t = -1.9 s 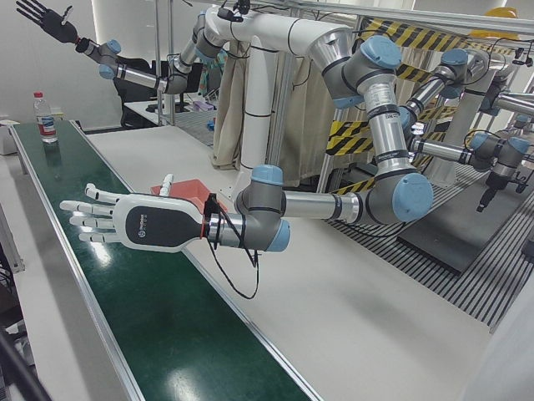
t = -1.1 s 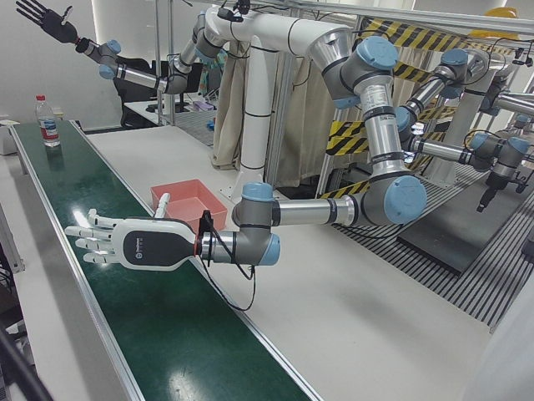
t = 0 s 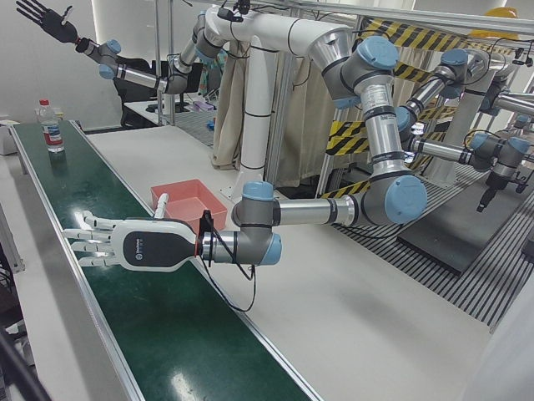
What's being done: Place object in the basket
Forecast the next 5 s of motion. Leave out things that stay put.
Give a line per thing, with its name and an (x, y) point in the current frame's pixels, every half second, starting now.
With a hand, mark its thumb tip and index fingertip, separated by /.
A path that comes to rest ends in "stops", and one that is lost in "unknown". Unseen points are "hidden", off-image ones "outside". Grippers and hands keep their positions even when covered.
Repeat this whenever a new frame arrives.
clear water bottle with red cap: (51, 127) (53, 129) (55, 132) (56, 134) (58, 137) (59, 140) (62, 143) (64, 146) (66, 148) (67, 151) (70, 154)
right white robot hand: (164, 195)/(87, 213) (165, 193)/(88, 210) (166, 191)/(89, 207) (166, 189)/(89, 204) stops

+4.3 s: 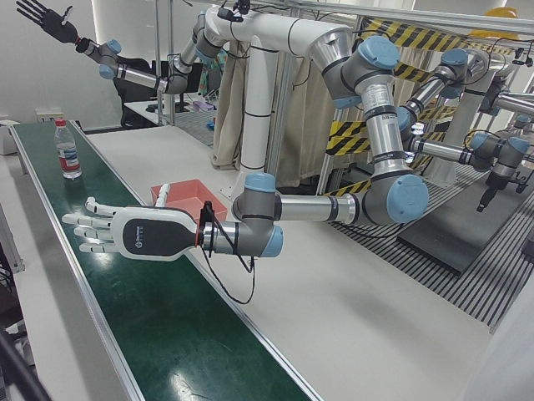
clear water bottle with red cap: (67, 150) (69, 153) (71, 156) (74, 160) (76, 163) (78, 166) (81, 170) (84, 174) (86, 179) (90, 183) (94, 188)
right white robot hand: (166, 185)/(91, 199) (166, 187)/(90, 202) (167, 188)/(90, 205) (167, 188)/(89, 205) (166, 186)/(89, 203) (171, 178)/(96, 193) (171, 172)/(98, 185) (157, 170)/(88, 182) (144, 168)/(79, 178) (133, 172)/(72, 181) (125, 179)/(69, 187)

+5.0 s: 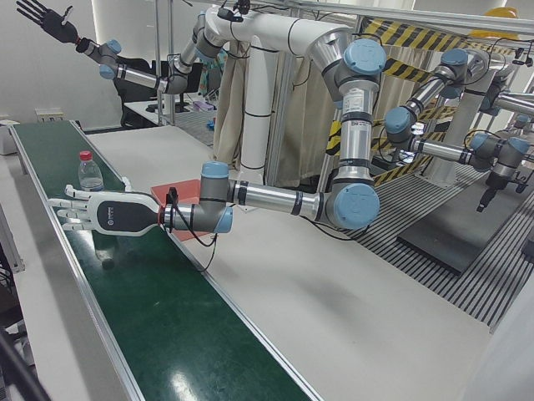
clear water bottle with red cap: (93, 188) (97, 193) (100, 198) (104, 202) (109, 200) (114, 197) (123, 187) (141, 158) (164, 151) (184, 146) (197, 146)
right white robot hand: (124, 179)/(68, 187) (128, 178)/(70, 188) (131, 178)/(71, 188) (134, 177)/(73, 189) (129, 177)/(80, 183) (124, 178)/(87, 177) (127, 170)/(99, 165) (146, 143)/(120, 138) (169, 136)/(145, 132) (189, 128)/(164, 128) (202, 117)/(169, 129)

